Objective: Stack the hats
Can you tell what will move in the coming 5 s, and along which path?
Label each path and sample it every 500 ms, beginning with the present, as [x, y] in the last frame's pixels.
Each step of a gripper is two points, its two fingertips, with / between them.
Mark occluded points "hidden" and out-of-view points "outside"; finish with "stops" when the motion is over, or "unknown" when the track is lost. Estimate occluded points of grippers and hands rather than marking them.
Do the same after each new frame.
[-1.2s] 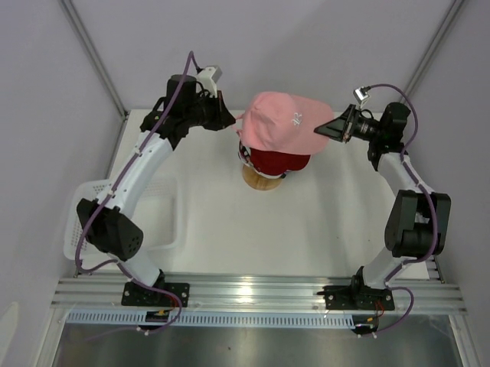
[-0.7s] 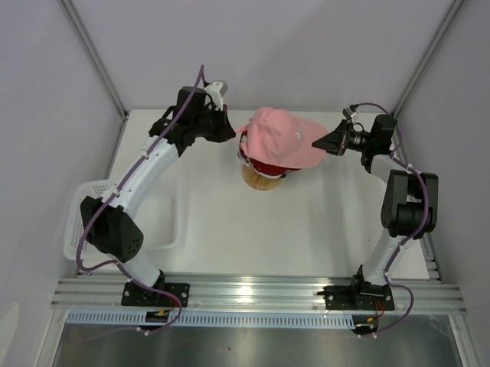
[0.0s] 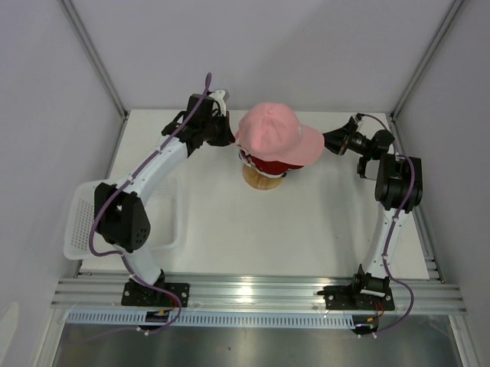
robot's left gripper: [234, 140]/[234, 140] [235, 142]/[235, 142] [236, 142]/[236, 142] [237, 139]/[237, 139] [239, 134]/[239, 134] [241, 142]/[241, 142] [241, 145]/[241, 145] [240, 149]/[240, 149] [240, 149]/[240, 149] [225, 156]/[241, 155] [191, 137]/[217, 137]
robot's right gripper: [319, 136]/[317, 140] [326, 139]/[323, 147] [317, 136]/[313, 144] [313, 135]/[313, 135] [318, 129]/[318, 129] [318, 141]/[318, 141] [311, 146]/[311, 146] [310, 146]/[310, 146] [309, 146]/[309, 147] [325, 124]/[335, 130] [331, 117]/[348, 121]

